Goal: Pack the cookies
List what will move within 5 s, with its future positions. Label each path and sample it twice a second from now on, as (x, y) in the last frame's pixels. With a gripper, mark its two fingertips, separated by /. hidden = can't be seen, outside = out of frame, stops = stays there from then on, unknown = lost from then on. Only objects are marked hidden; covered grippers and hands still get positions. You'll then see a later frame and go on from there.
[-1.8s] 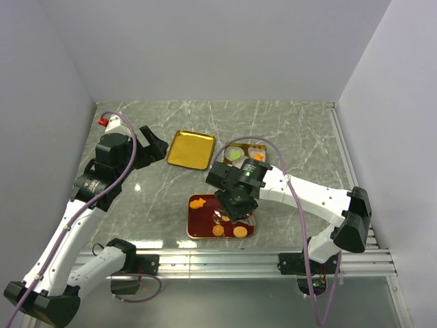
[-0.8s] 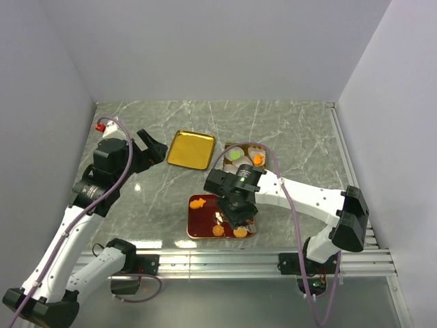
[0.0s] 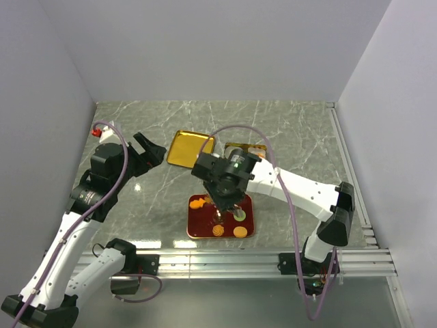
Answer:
metal tongs: (225, 206) (233, 167) (236, 168) (238, 169) (237, 170) (237, 165) (241, 165) (257, 185) (262, 204) (263, 213) (262, 218)
orange leaf-shaped cookie: (208, 200) (220, 158) hidden hidden hidden (232, 176) stops
robot's left gripper: (144, 159)/(164, 148) (144, 159)/(164, 148) (147, 158)/(167, 147) (149, 153)/(170, 143) (149, 152)/(171, 143) (149, 152)/(171, 143) (149, 150)/(171, 141) (151, 150)/(172, 142) (154, 149)/(176, 141) (149, 134)/(172, 127) (147, 144)/(169, 136)
robot's right gripper: (224, 209)/(232, 204) (231, 171)/(240, 168) (239, 173)/(247, 171) (239, 178)/(247, 176) (236, 179)/(247, 176) (235, 173)/(246, 170) (239, 172)/(250, 169) (255, 191)/(267, 188) (260, 209)/(272, 207) (260, 219)/(272, 216) (259, 223)/(271, 219)

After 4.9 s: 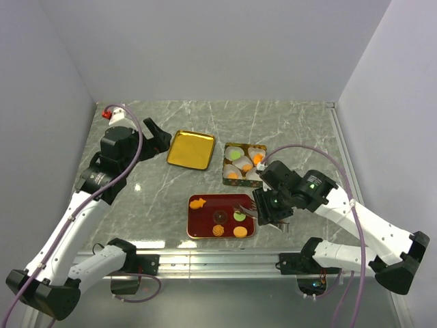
metal tongs: (262, 217) (259, 220) (255, 222) (253, 223) (253, 227) (242, 206) (238, 187) (250, 177) (258, 178) (261, 177) (262, 177)
round green cookie: (240, 215) (240, 215) (240, 215) (240, 215) (240, 215) (230, 196) (226, 176) (233, 162) hidden (255, 174) (255, 175)
robot's left gripper: (147, 143)/(170, 135) (145, 148)/(167, 138) (145, 153)/(166, 144) (143, 158)/(164, 148) (143, 159)/(164, 149) (142, 161)/(163, 151) (137, 157)/(159, 147) (135, 150)/(158, 141) (135, 146)/(160, 138) stops
robot's right gripper: (259, 223)/(271, 219) (257, 226)/(269, 221) (255, 229)/(266, 223) (253, 230)/(264, 224) (254, 233)/(265, 227) (249, 221)/(257, 216) (233, 192)/(242, 187) (255, 185)/(265, 183) (259, 185)/(268, 184) (262, 182)/(270, 181) (263, 185)/(273, 183)

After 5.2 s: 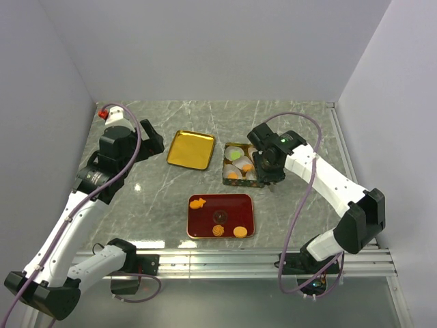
metal tongs: (262, 177) (264, 174) (276, 150) (301, 138) (304, 141) (300, 156) (297, 167) (297, 164) stops
robot's left gripper: (137, 145)/(161, 137) (137, 145)/(161, 137) (143, 141)/(167, 133) (151, 137)/(174, 129) (154, 139)/(177, 132) (151, 141)/(174, 135) (149, 141)/(172, 134) (151, 140)/(174, 133) (154, 136)/(177, 128) (156, 139)/(174, 132) (160, 153)/(172, 149)
robot's right gripper: (262, 184)/(272, 182) (262, 183)/(274, 181) (272, 154)/(284, 155) (294, 145)/(304, 148) (296, 147)/(305, 150) (291, 169)/(300, 172) (289, 171)/(300, 174) (291, 162)/(306, 168) (289, 159)/(308, 168) (262, 171)/(281, 177) (269, 180)/(290, 186)

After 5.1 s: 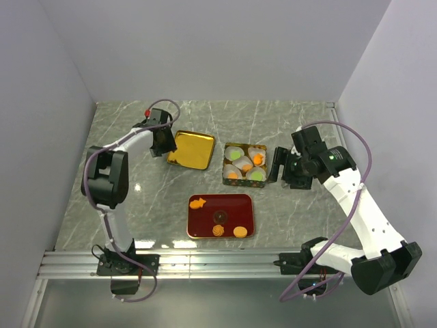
green tin lid with gold inside: (191, 150) (188, 149) (187, 142) (187, 137) (185, 120) (180, 120) (171, 121) (161, 119) (165, 122) stops
robot's left gripper: (161, 155)/(173, 151) (163, 150)/(168, 148) (167, 150)/(168, 149) (166, 141)/(166, 141) (160, 122)/(160, 122) (155, 134)/(155, 134) (144, 135)/(144, 135) (129, 126)/(129, 126) (129, 124)/(129, 124) (131, 127)/(131, 127) (132, 128)/(132, 128)
robot's right gripper: (269, 181)/(290, 186) (270, 182)/(291, 187) (270, 182)/(291, 187) (262, 161)/(283, 167) (229, 131)/(245, 140) (222, 125)/(232, 138) (218, 139)/(227, 159) (208, 122)/(215, 145) (189, 122)/(198, 147) (175, 116)/(182, 143) (177, 122)/(177, 125)

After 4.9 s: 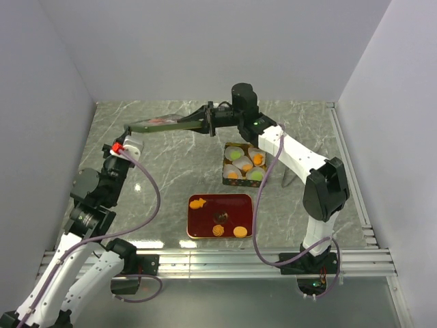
orange leaf-shaped cookie: (232, 176) (232, 176) (232, 176) (232, 176) (232, 176) (232, 176) (232, 176) (232, 176) (226, 175) (205, 175) (205, 175)
round green cookie: (256, 176) (256, 176) (256, 176) (256, 176) (256, 176) (256, 176) (256, 176) (256, 176) (251, 174) (229, 172) (229, 172)
green tin lid with gold inside: (165, 124) (163, 124) (199, 94) (253, 100) (273, 129) (275, 143) (284, 146) (289, 151) (287, 153) (280, 151) (245, 147)
square cookie tin with paper cups: (244, 165) (244, 165) (244, 165) (244, 165) (244, 165) (244, 165) (244, 165) (244, 165) (238, 164) (216, 162) (216, 162)
robot's left gripper: (131, 128)/(131, 128) (126, 125)/(143, 132) (137, 129)/(156, 141) (145, 119)/(168, 128) (167, 126)/(191, 126) (197, 147)/(213, 143) (216, 159)/(232, 158) (217, 162)/(226, 162) (218, 162)/(219, 162) (193, 163)/(195, 163) (169, 148)/(187, 143)
robot's right gripper: (177, 125)/(178, 129) (177, 119)/(177, 122) (210, 88)/(209, 90) (262, 96)/(262, 98) (281, 134)/(282, 135) (277, 143)/(278, 144) (287, 146)/(288, 148) (290, 154)/(291, 155) (289, 155)/(290, 156) (282, 151)/(283, 153) (251, 143)/(252, 145)

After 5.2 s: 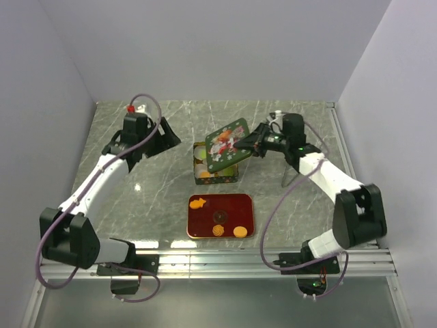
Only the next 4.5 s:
round green cookie: (229, 172) (229, 172) (229, 172) (233, 174) (235, 176) stops
green tin lid with gold inside: (228, 145) (213, 152) (209, 155) (210, 155) (213, 155) (216, 154) (217, 149) (217, 145) (217, 141) (220, 142)
square cookie tin with paper cups: (216, 162) (216, 162) (217, 162) (221, 164) (223, 165) stops
robot's left gripper: (163, 149)/(180, 141) (181, 164)/(194, 157) (186, 168)/(198, 162) (192, 164)/(201, 159) (194, 166)/(202, 160) (196, 162)/(204, 155) (197, 155)/(204, 148) (197, 154)/(204, 148) (201, 145)/(205, 139) (205, 137)/(206, 135)
robot's right gripper: (234, 146)/(234, 147) (215, 151)/(216, 152) (213, 154)/(213, 155) (213, 154)/(214, 155) (215, 155)/(215, 156) (220, 153)/(220, 154) (222, 147)/(222, 149) (224, 145)/(224, 147) (224, 141)/(224, 142) (224, 145)/(226, 155)

